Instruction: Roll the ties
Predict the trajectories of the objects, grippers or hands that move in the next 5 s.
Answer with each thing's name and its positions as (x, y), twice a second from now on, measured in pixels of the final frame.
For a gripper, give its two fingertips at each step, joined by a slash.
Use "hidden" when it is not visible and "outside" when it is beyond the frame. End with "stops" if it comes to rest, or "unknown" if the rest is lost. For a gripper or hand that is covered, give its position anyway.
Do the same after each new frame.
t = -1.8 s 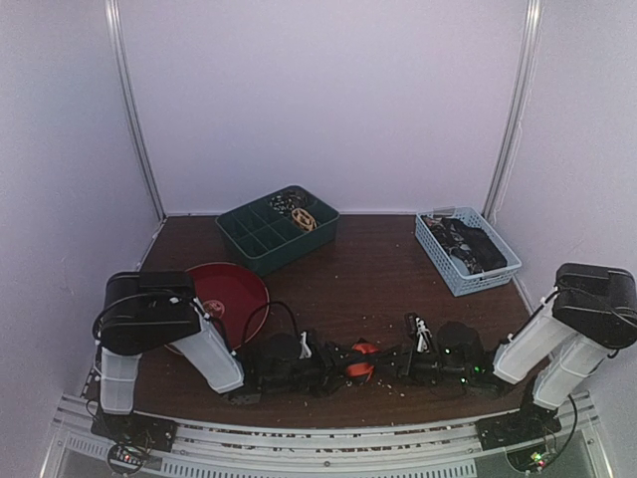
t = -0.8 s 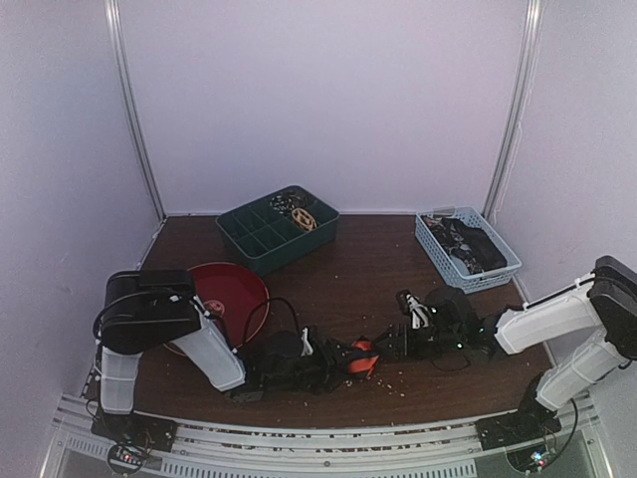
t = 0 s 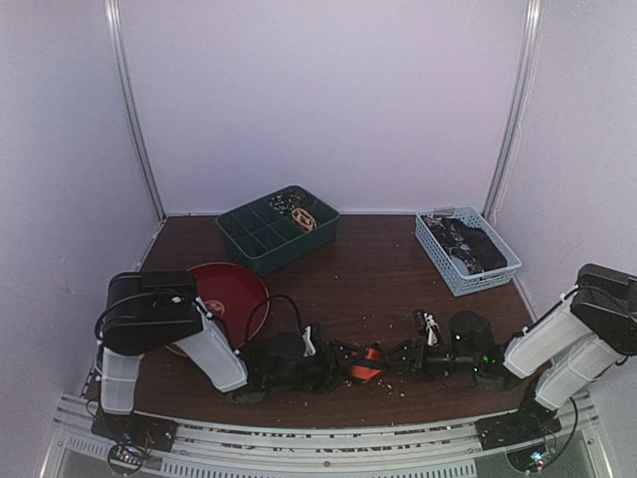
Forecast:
red and black striped tie: (365, 363) (367, 364) (370, 364) (372, 362) (380, 363) (393, 365) (399, 368) (399, 370) (399, 370) stops
left gripper: (365, 351)/(357, 378) (370, 354)/(364, 372) (372, 358)/(368, 371) (376, 353)/(374, 372) (384, 351)/(381, 375) (395, 353)/(389, 380) (401, 356)/(392, 384) (404, 358)/(392, 386) (407, 359)/(394, 386) stops
right gripper: (379, 356)/(374, 366) (381, 356)/(374, 365) (383, 356)/(377, 366) (389, 347)/(392, 354) (401, 343)/(407, 350) (417, 345)/(422, 352) (416, 349)/(419, 359) (405, 351)/(408, 366) (403, 345)/(406, 361) (405, 341)/(410, 356) (407, 344)/(412, 360)

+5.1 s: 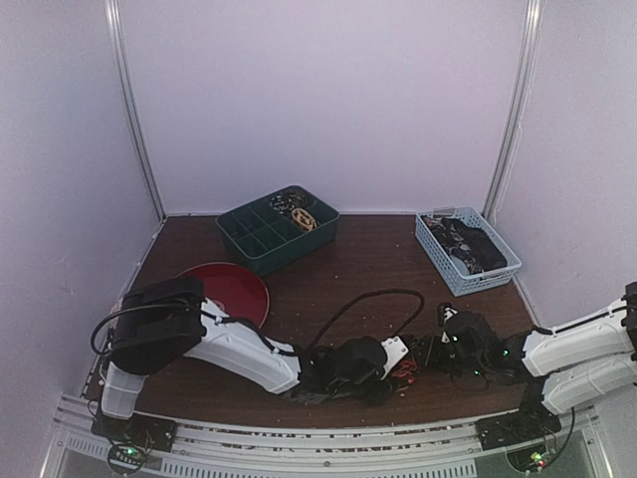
left gripper: (410, 361)/(397, 388) (410, 363)/(397, 388) (410, 363)/(397, 387) (408, 357)/(396, 382) (376, 325)/(364, 350) (322, 269)/(311, 286) (286, 236)/(275, 247) (282, 239)/(271, 249) stops
right gripper: (407, 344)/(412, 360) (407, 343)/(412, 360) (408, 342)/(413, 359) (413, 337)/(419, 346) (417, 325)/(423, 334) (421, 315)/(426, 324) (423, 312)/(427, 320) (418, 315)/(423, 323) (416, 314)/(421, 322) stops

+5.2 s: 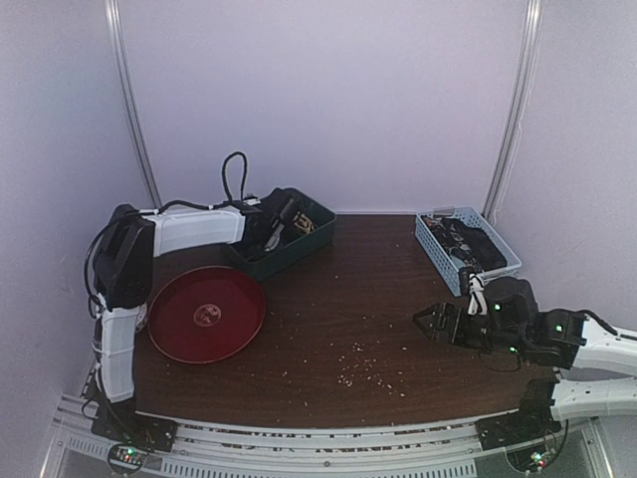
green compartment box: (276, 233) (276, 233) (276, 233) (281, 233) (304, 236) (337, 247) (344, 252) stops
left gripper: (281, 243)/(269, 254) (280, 244)/(268, 255) (278, 245)/(266, 256) (281, 247)/(269, 258) (301, 257)/(288, 270) (328, 274)/(315, 287) (331, 275)/(320, 288) (327, 272)/(317, 286) (325, 271)/(316, 283) (329, 270)/(317, 280) (332, 269)/(318, 277)
right gripper: (412, 316)/(417, 324) (416, 315)/(420, 323) (417, 315)/(421, 323) (416, 308)/(420, 317) (408, 282)/(413, 295) (405, 242)/(408, 259) (407, 231)/(408, 250) (403, 236)/(406, 254) (401, 239)/(404, 258) (403, 240)/(405, 257) (406, 240)/(406, 256)

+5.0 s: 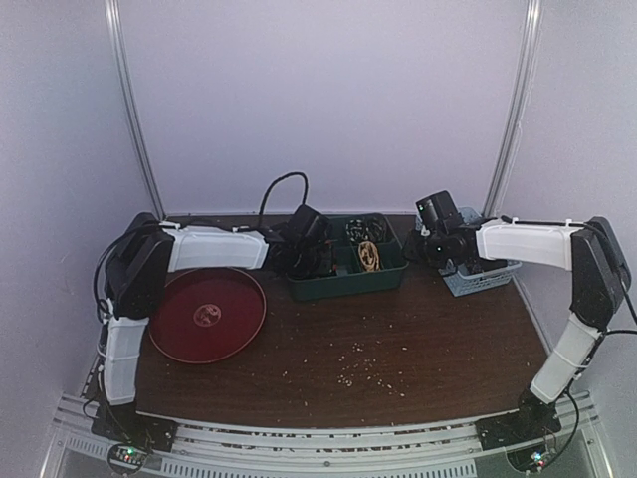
red and black striped tie: (326, 267) hidden hidden hidden hidden hidden hidden hidden (313, 265) (303, 261) (294, 258)
green compartment box: (345, 257) (343, 257) (338, 257) (335, 256) (334, 256) (334, 256) (333, 256) (333, 256) (333, 256) (324, 254) (315, 250)
left gripper: (332, 269)/(318, 277) (331, 270)/(315, 276) (325, 270)/(309, 275) (325, 270)/(309, 275) (327, 270)/(310, 275) (327, 270)/(310, 274) (328, 269)/(310, 273) (329, 268)/(308, 272) (326, 265)/(303, 268) (311, 253)/(291, 256) (291, 239)/(278, 248)
right gripper: (406, 240)/(406, 256) (400, 240)/(401, 256) (390, 247)/(392, 261) (386, 252)/(389, 263) (385, 252)/(389, 263) (385, 252)/(389, 263) (385, 252)/(389, 263) (385, 252)/(389, 263) (385, 252)/(389, 263) (375, 247)/(380, 259) (367, 232)/(372, 244)

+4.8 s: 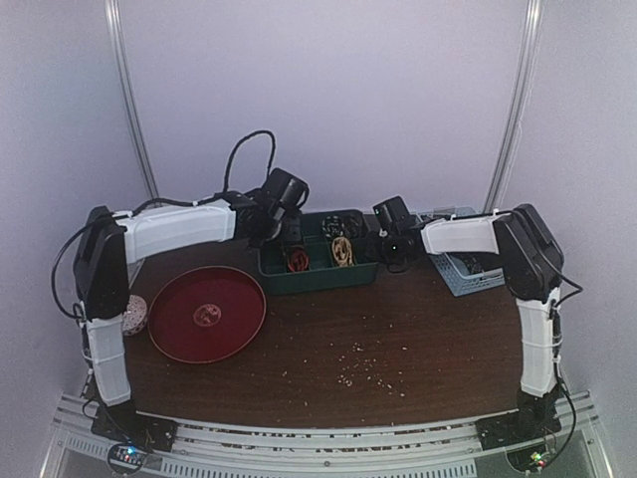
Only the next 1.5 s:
green compartment box: (317, 252) (311, 248) (306, 245) (306, 245)
left gripper: (302, 246)/(284, 249) (279, 230)/(270, 247) (258, 221)/(257, 245) (249, 240)/(246, 246)
right gripper: (368, 244)/(373, 256) (366, 217)/(370, 230) (376, 200)/(380, 214) (440, 223)/(446, 247)

